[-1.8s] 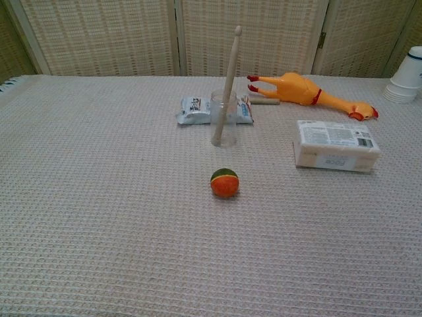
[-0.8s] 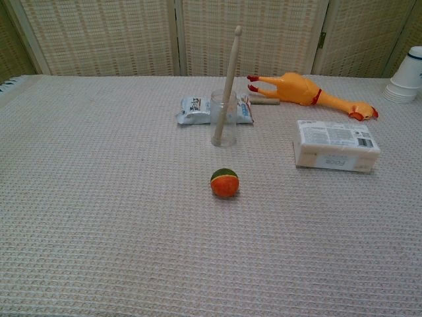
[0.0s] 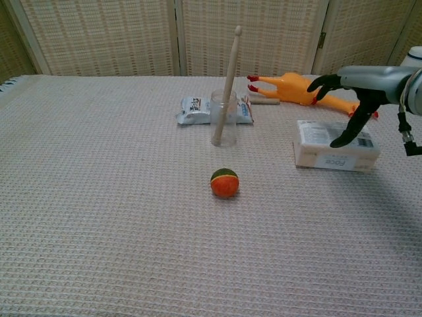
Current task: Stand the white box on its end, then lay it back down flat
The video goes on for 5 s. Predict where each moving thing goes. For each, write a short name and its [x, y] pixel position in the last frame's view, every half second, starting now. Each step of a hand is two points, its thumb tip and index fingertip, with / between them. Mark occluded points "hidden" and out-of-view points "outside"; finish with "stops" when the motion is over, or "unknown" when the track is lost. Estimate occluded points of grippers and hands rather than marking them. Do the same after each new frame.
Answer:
white tissue box: [336, 146] [336, 146] [336, 146] [336, 146] [330, 139] [328, 116] [335, 97] [331, 114] [326, 128] [339, 133] [346, 133]
robot hand: [332, 145]/[309, 90] [332, 146]/[315, 95] [324, 155]/[309, 110] [314, 160]/[301, 120] [305, 150]/[298, 111] [309, 116]/[311, 82] [329, 83]/[337, 55] [328, 102]/[332, 75] [325, 124]/[328, 93] [340, 135]/[343, 99] [356, 133]/[349, 91]

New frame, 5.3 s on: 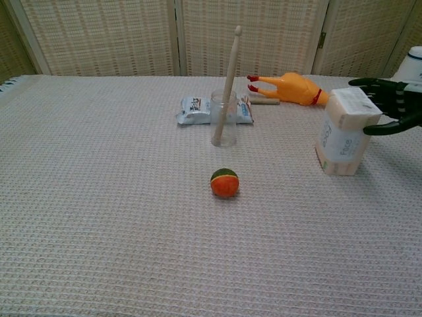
white tissue box: [347, 131] [347, 131] [347, 131] [347, 131] [347, 131] [345, 128] [334, 110] [319, 89] [304, 122] [303, 133] [312, 140]
robot hand: [365, 130]/[349, 83] [380, 113]/[359, 43] [389, 113]/[354, 52] [370, 121]/[335, 72] [361, 125]/[331, 85] [357, 120]/[333, 87] [348, 102]/[334, 68] [345, 86]/[342, 53] [328, 123]/[325, 89] [329, 139]/[322, 106] [342, 148]/[325, 111]

